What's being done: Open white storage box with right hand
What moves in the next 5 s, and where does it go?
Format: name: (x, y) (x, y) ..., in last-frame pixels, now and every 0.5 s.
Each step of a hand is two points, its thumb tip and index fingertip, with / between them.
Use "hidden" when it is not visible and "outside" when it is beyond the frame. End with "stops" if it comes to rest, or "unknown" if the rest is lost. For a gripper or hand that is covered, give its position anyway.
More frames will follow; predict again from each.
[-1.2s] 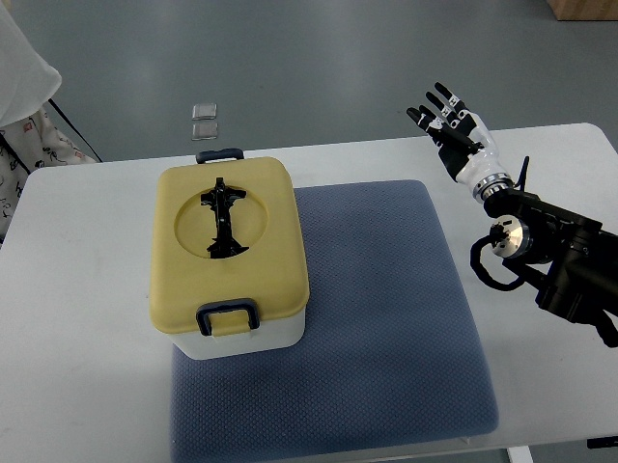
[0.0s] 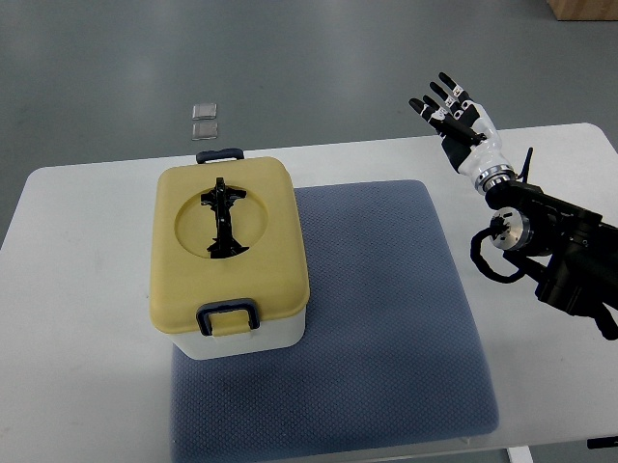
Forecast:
yellow lid with black handle: (229, 241) (229, 241) (229, 241) (229, 241) (229, 241) (228, 242) (224, 227) (274, 166) (370, 140) (394, 192) (390, 216)
right robot hand: (412, 102)/(432, 85) (340, 115)/(324, 54) (277, 145)/(222, 62) (259, 214)/(168, 180) (250, 229)/(174, 223) (237, 220)/(196, 226) (230, 198)/(200, 207) (283, 132)/(254, 138) (394, 106)/(370, 109) (417, 167)/(391, 161) (408, 198)/(375, 171)

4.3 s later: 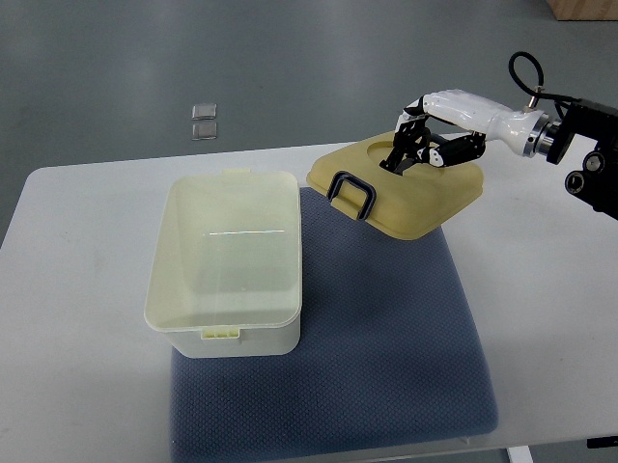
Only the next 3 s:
yellow lid with black handle: (396, 183) (392, 207) (388, 230) (385, 244) stops
right robot hand: (421, 155)/(398, 157) (412, 186)/(381, 167) (402, 217)/(364, 177) (392, 212)/(362, 151) (394, 143)/(392, 89) (409, 95)/(423, 70) (410, 97)/(429, 77)

